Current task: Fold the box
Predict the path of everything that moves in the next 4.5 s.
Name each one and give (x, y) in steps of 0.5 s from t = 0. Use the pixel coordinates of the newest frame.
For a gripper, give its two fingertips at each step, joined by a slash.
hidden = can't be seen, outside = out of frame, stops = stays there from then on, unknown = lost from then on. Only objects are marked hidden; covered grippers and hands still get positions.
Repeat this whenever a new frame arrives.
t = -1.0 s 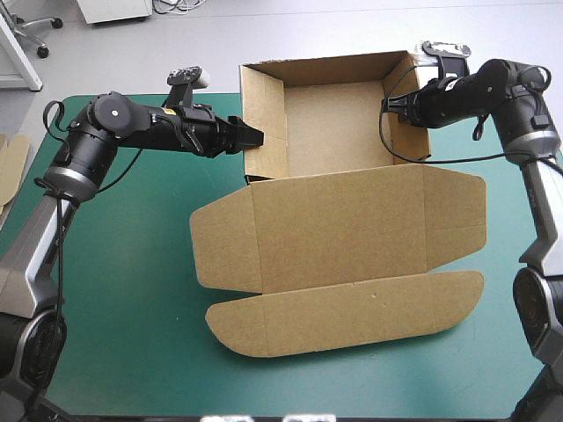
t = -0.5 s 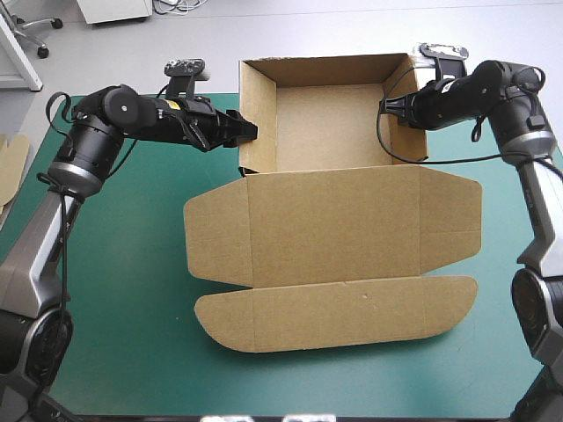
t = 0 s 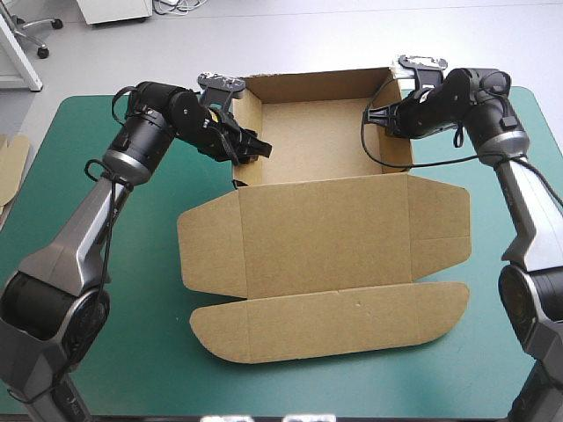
brown cardboard box: (324, 223) (326, 230) (328, 237) (328, 243) (324, 248) (320, 254) (311, 264) stops
left gripper: (254, 157)/(245, 158) (254, 160)/(245, 161) (253, 163)/(245, 163) (251, 166)/(244, 166) (247, 169)/(241, 169) (244, 172)/(238, 172) (241, 184)/(235, 183) (242, 184)/(236, 183) (243, 184)/(236, 183) (257, 180)/(230, 178)
right gripper: (386, 133)/(393, 134) (384, 139)/(392, 139) (383, 145)/(390, 145) (381, 152)/(388, 152) (380, 161)/(387, 161) (379, 169)/(386, 169) (370, 185)/(377, 184) (370, 185)/(377, 184) (370, 185)/(378, 184) (366, 186)/(388, 184)

